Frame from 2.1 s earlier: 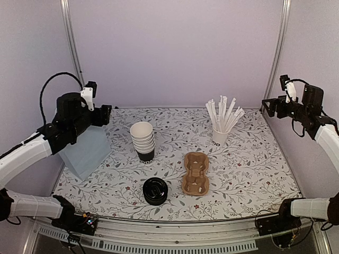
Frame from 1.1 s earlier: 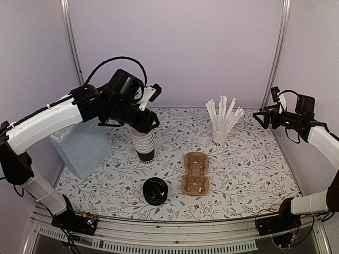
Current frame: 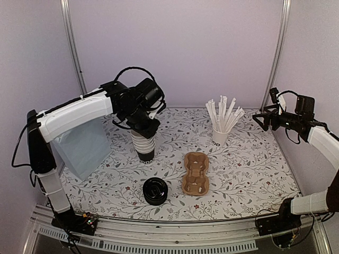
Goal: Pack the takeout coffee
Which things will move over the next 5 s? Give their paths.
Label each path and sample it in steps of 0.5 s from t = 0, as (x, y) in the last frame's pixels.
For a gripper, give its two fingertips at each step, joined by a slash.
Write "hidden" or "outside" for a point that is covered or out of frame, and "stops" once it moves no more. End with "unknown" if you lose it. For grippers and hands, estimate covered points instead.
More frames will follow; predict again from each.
stack of paper cups: (144, 143) (143, 143) (141, 135) (139, 123) (137, 115) (137, 113) (140, 115) (143, 117) (142, 120) (140, 123) (137, 123)
single black paper cup: (142, 135) (142, 135) (140, 127) (138, 115) (136, 107) (135, 105) (138, 107) (140, 109) (140, 109) (139, 107) (135, 104)
robot's left gripper: (148, 132)/(153, 135) (148, 134)/(150, 135) (147, 129)/(147, 129) (144, 118)/(145, 118) (143, 107)/(144, 107) (144, 105)/(144, 105) (147, 107)/(147, 107) (144, 105)/(144, 105) (144, 101)/(144, 101) (144, 106)/(144, 106) (146, 106)/(147, 106)

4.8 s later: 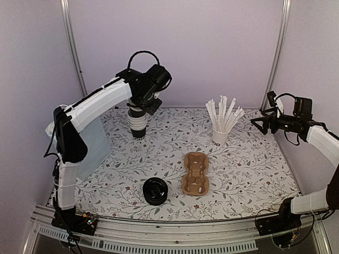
single black paper cup: (138, 106) (131, 100) (131, 111) (136, 154) (138, 165) stops
brown cardboard cup carrier: (195, 174) (195, 174) (195, 174) (195, 174) (195, 174) (195, 174) (202, 175) (221, 176) (236, 174) stops
robot's left gripper: (147, 107)/(147, 107) (141, 100)/(141, 100) (143, 105)/(143, 105) (143, 154)/(143, 154) (144, 162)/(144, 163) (143, 159)/(147, 162) (141, 150)/(145, 153) (141, 145)/(146, 148) stops
robot's right gripper: (252, 121)/(262, 113) (252, 121)/(262, 113) (249, 116)/(257, 108) (204, 163)/(205, 148) (200, 176)/(199, 161) (195, 178)/(195, 164) (202, 184)/(202, 172) (225, 184)/(226, 173) (245, 175)/(248, 164) (248, 159)/(253, 155) (244, 158)/(248, 156)

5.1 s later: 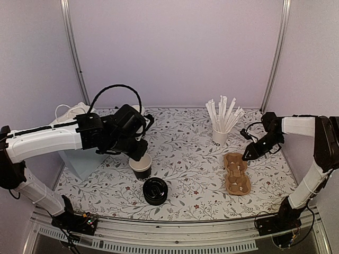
brown cardboard cup carrier: (237, 174) (242, 173) (258, 164) (263, 161) stops
stack of black lids: (155, 192) (155, 192) (155, 192) (155, 192) (155, 192) (157, 190) (164, 186) (181, 169) (184, 160) (185, 154) (183, 152)
single black lid: (155, 188) (155, 188) (155, 188) (155, 188) (155, 188) (157, 187) (164, 183) (181, 165) (184, 156) (185, 150) (183, 148)
robot's left gripper: (141, 146)/(146, 149) (140, 148)/(145, 150) (141, 148)/(145, 151) (140, 148)/(144, 151) (138, 182)/(148, 191) (140, 206)/(151, 216) (151, 196)/(162, 204) (169, 172)/(181, 178) (171, 158)/(183, 164) (160, 135)/(173, 140) (145, 134)/(159, 137)
robot's right gripper: (244, 158)/(248, 157) (245, 158)/(246, 158) (264, 145)/(266, 145) (267, 134)/(274, 131) (228, 167)/(229, 155) (220, 173)/(220, 161) (221, 170)/(223, 158) (222, 167)/(224, 155) (219, 170)/(222, 157) (197, 167)/(203, 152) (187, 162)/(195, 149)

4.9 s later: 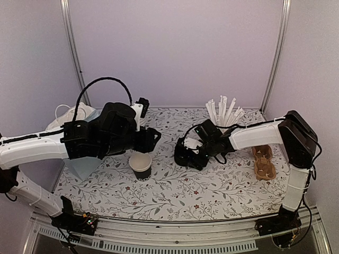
stack of black lids: (184, 154) (174, 141) stops
single black lid: (184, 150) (174, 136) (174, 136) (174, 136) (174, 136) (174, 136) (174, 136) (174, 136) (174, 134) (174, 127) (176, 121)
robot's left gripper: (146, 132)/(160, 135) (138, 136)/(151, 139) (151, 122)/(159, 124) (162, 123)/(171, 126) (157, 127)/(167, 131) (161, 130)/(168, 133) (163, 129)/(167, 131) (164, 131)/(168, 133) (165, 132)/(167, 133) (165, 127)/(167, 128) (168, 116)/(170, 117)
robot's right gripper: (189, 165)/(196, 152) (178, 151)/(186, 139) (194, 158)/(201, 140) (205, 166)/(209, 147) (205, 165)/(209, 147) (205, 165)/(208, 147) (205, 165)/(208, 147) (205, 166)/(208, 147) (205, 167)/(208, 149) (205, 167)/(208, 149) (204, 163)/(208, 143)

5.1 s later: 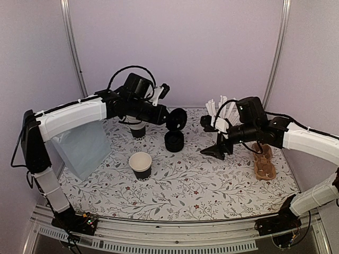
single black paper cup: (141, 166) (141, 166) (141, 166) (141, 166) (141, 166) (141, 166) (141, 166) (141, 166) (142, 165) (152, 163) (175, 168)
single black lid: (176, 120) (175, 113) (174, 111) (173, 110) (173, 110) (174, 112) (179, 119) (196, 132) (198, 134) (200, 133) (205, 130)
robot's left gripper: (170, 119)/(171, 119) (171, 113)/(172, 113) (172, 108)/(172, 108) (171, 108)/(171, 108) (173, 109)/(173, 109) (173, 111)/(174, 111) (163, 113)/(169, 113) (134, 141)/(144, 143) (129, 155)/(136, 157) (139, 152)/(139, 152) (170, 160)/(170, 160)
robot's right gripper: (201, 152)/(205, 131) (192, 128)/(194, 107) (181, 124)/(181, 107) (180, 124)/(179, 108) (177, 122)/(176, 108) (175, 120)/(175, 109) (181, 126)/(181, 116) (198, 141)/(201, 128) (199, 144)/(202, 131) (200, 142)/(204, 129) (208, 138)/(210, 123)

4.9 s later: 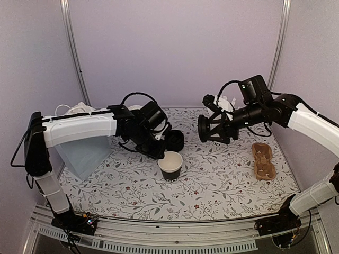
single black paper cup: (171, 166) (187, 174) (190, 176) stops
single black lid: (203, 129) (210, 135) (204, 146) (197, 159) (193, 166) (191, 168) (191, 170) stops
robot's left gripper: (162, 157)/(162, 157) (177, 162)/(181, 163) (163, 148)/(172, 151) (145, 146)/(154, 148) (143, 148)/(152, 151) (143, 149)/(151, 152) (142, 150)/(151, 153) (142, 152)/(151, 154) (154, 150)/(162, 151) (172, 165)/(180, 164) (176, 169)/(186, 167)
robot's right gripper: (205, 137)/(208, 122) (215, 144)/(215, 127) (206, 155)/(203, 138) (200, 168)/(196, 152) (198, 172)/(195, 156) (197, 174)/(193, 157) (198, 176)/(192, 158) (198, 176)/(192, 157) (202, 176)/(195, 154) (211, 174)/(213, 164) (207, 169)/(208, 163)

